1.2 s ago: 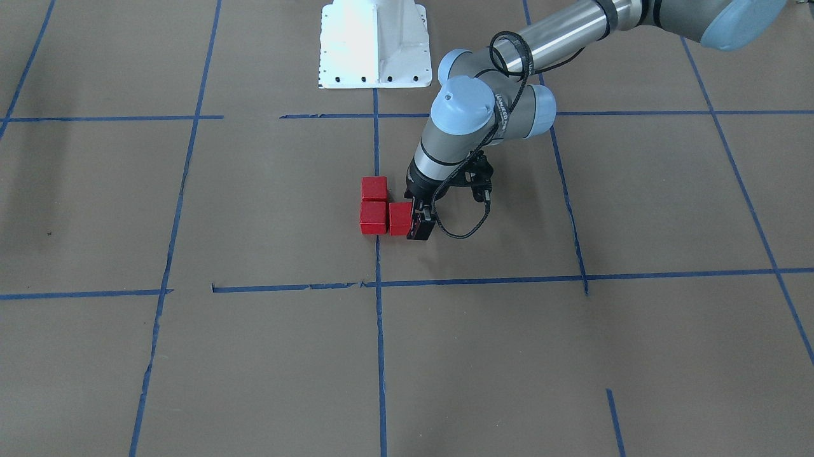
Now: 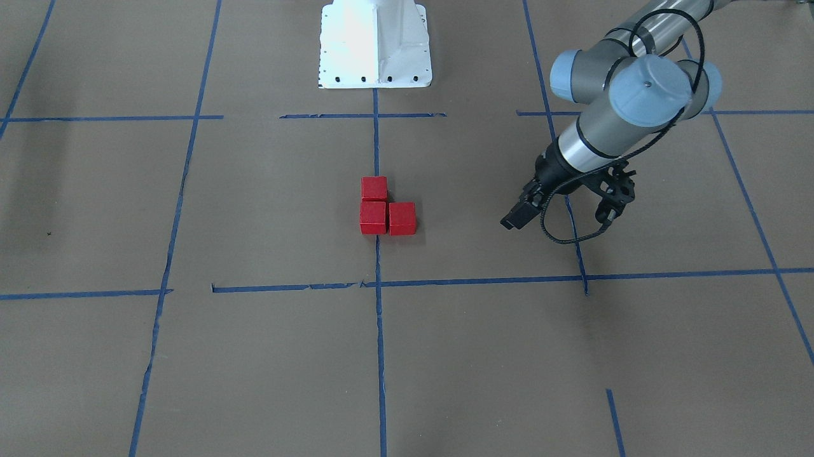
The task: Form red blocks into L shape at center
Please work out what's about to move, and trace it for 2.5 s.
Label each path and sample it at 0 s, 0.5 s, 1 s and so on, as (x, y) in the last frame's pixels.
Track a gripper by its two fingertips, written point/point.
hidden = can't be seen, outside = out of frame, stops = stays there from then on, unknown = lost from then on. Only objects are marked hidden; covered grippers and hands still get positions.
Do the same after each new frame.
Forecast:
robot's left gripper: (525, 194)/(505, 224) (650, 201)/(613, 209) (802, 188)/(755, 184) outside outside outside

